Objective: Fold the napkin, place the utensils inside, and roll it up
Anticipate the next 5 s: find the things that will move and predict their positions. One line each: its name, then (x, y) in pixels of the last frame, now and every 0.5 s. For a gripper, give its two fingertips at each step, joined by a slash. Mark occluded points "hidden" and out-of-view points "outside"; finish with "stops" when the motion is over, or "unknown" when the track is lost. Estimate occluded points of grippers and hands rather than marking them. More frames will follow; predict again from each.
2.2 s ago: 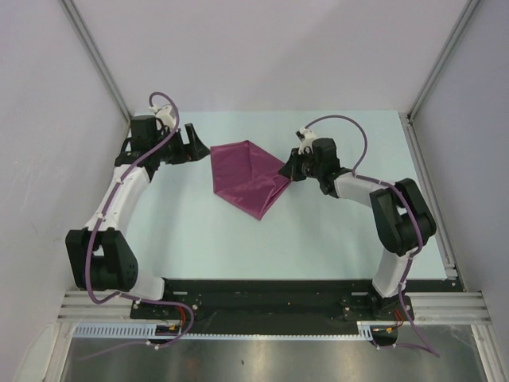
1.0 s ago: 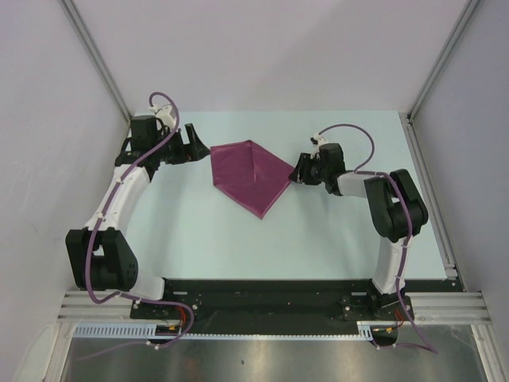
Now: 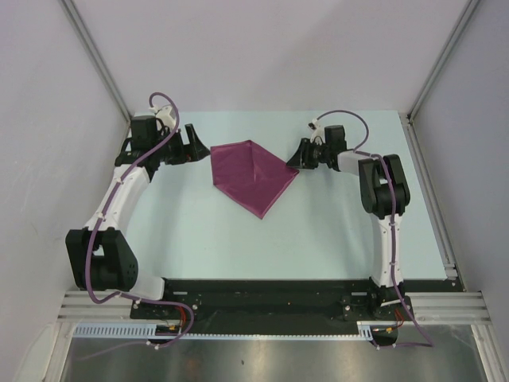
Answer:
maroon cloth napkin: (251, 177) (252, 179) (259, 187) (266, 193) stops
robot's left gripper: (188, 155)/(208, 152) (189, 155)/(209, 152) (206, 175)/(224, 170) (221, 214)/(236, 208) (226, 221)/(235, 216) (233, 225)/(238, 222) (237, 227)/(237, 227) (240, 221)/(240, 221) (239, 221)/(239, 221) stops
robot's right gripper: (287, 165)/(291, 165) (289, 170)/(289, 170) (294, 198)/(294, 198) (296, 217)/(296, 217) (297, 219)/(301, 221) (298, 218)/(303, 221) (292, 218)/(306, 218) (245, 234)/(259, 220) (238, 235)/(250, 220) (247, 229)/(255, 219) (255, 224)/(255, 224)

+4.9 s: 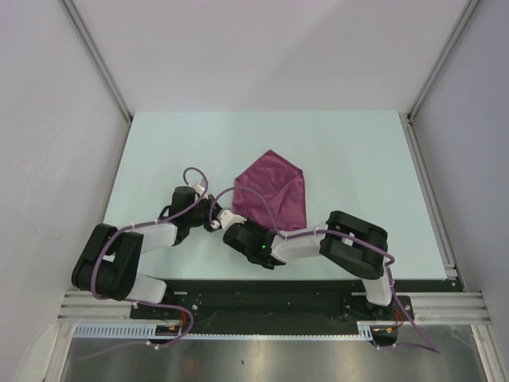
maroon cloth napkin: (270, 195) (269, 194) (267, 202) (264, 208) stops
robot's left gripper: (236, 220)/(236, 220) (224, 223)/(235, 215) (208, 228)/(221, 223) (214, 228)/(228, 229) (220, 234)/(235, 237) (227, 228)/(242, 234) (228, 225)/(244, 233) (231, 228)/(242, 234) (234, 231)/(234, 231) stops
robot's right gripper: (255, 225)/(256, 222) (252, 224)/(252, 224) (247, 230)/(247, 230) (245, 240)/(245, 240) (247, 239)/(247, 239) (247, 240)/(247, 240) (247, 240)/(247, 240) (247, 240)/(247, 240) (246, 240)/(247, 239) (258, 233)/(265, 230) (252, 234)/(260, 222)

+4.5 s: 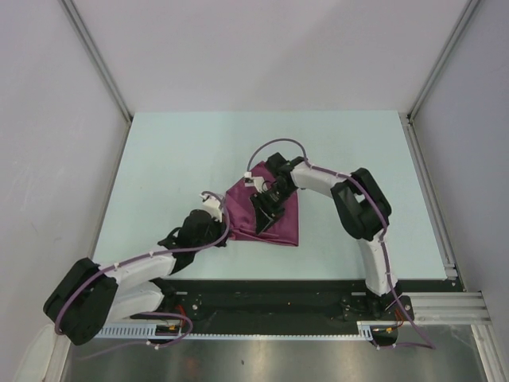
robot's right gripper: (257, 233)/(262, 231) (254, 233)/(262, 221) (253, 243)/(261, 229) (256, 240)/(263, 227) (262, 238)/(262, 238) (256, 246)/(256, 246) (257, 246)/(257, 246) (262, 236)/(266, 234) (263, 257)/(270, 251) (267, 265)/(275, 258) (275, 252)/(283, 246)

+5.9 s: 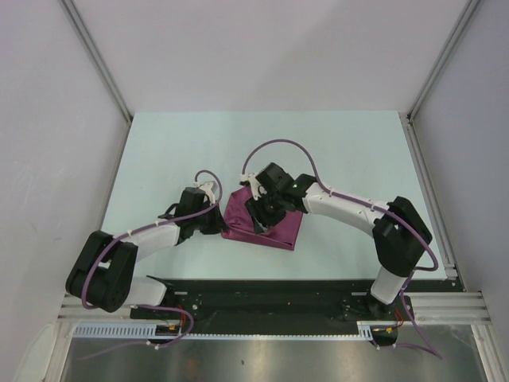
robot's left gripper: (227, 227)/(227, 227) (227, 227)/(227, 227) (228, 227)/(228, 227) (228, 227)/(228, 227) (216, 216)/(226, 215) (215, 222)/(228, 221) (221, 222)/(230, 221) (228, 223)/(228, 223) stops
robot's right gripper: (256, 232)/(264, 226) (247, 238)/(249, 237) (246, 237)/(248, 236) (248, 235)/(250, 233) (250, 233)/(251, 233) (250, 233)/(251, 232) (249, 233)/(251, 232) (246, 233)/(251, 231) (234, 237)/(245, 221) (236, 242)/(244, 226) (236, 234)/(242, 222)

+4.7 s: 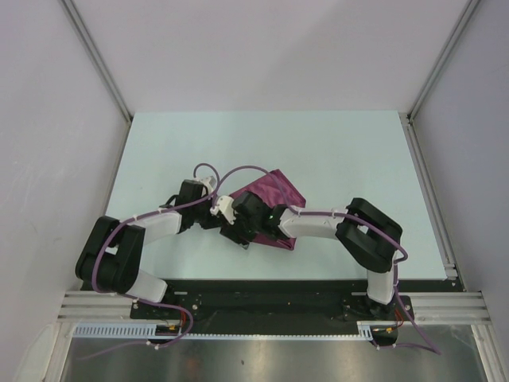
maroon cloth napkin: (265, 212) (265, 212) (265, 213) (265, 213) (265, 213) (265, 213) (265, 214) (265, 219) (265, 228) stops
robot's left gripper: (229, 224)/(229, 224) (229, 224)/(229, 224) (229, 224)/(229, 224) (229, 224)/(229, 224) (229, 224)/(229, 224) (229, 224)/(229, 224) (228, 222)/(231, 222) (217, 224)/(230, 220) (221, 227)/(234, 224) (225, 233)/(236, 230) (231, 236)/(231, 236)
robot's right gripper: (235, 240)/(243, 224) (238, 233)/(242, 224) (239, 237)/(247, 224) (241, 238)/(249, 223) (238, 239)/(246, 222) (241, 240)/(248, 226) (245, 235)/(248, 231) (245, 238)/(246, 237) (245, 249)/(245, 249) stops

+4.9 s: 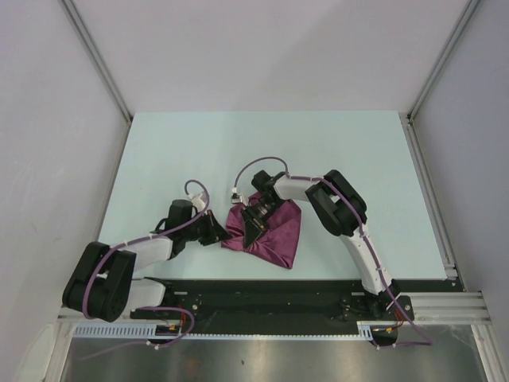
robot's left gripper: (231, 236)/(231, 236) (232, 235)/(232, 235) (233, 234)/(233, 234) (233, 234)/(233, 234) (230, 232)/(235, 229) (213, 231)/(226, 227) (219, 234)/(230, 232) (227, 235)/(232, 234) (230, 238)/(230, 238) stops
robot's right gripper: (246, 248)/(247, 248) (247, 233)/(255, 225) (239, 257)/(245, 239) (241, 250)/(247, 233) (242, 245)/(243, 242) (243, 253)/(244, 252) (242, 252)/(243, 252) (243, 251)/(244, 250) (242, 250)/(244, 250) (250, 227)/(259, 220) (257, 251)/(267, 235)

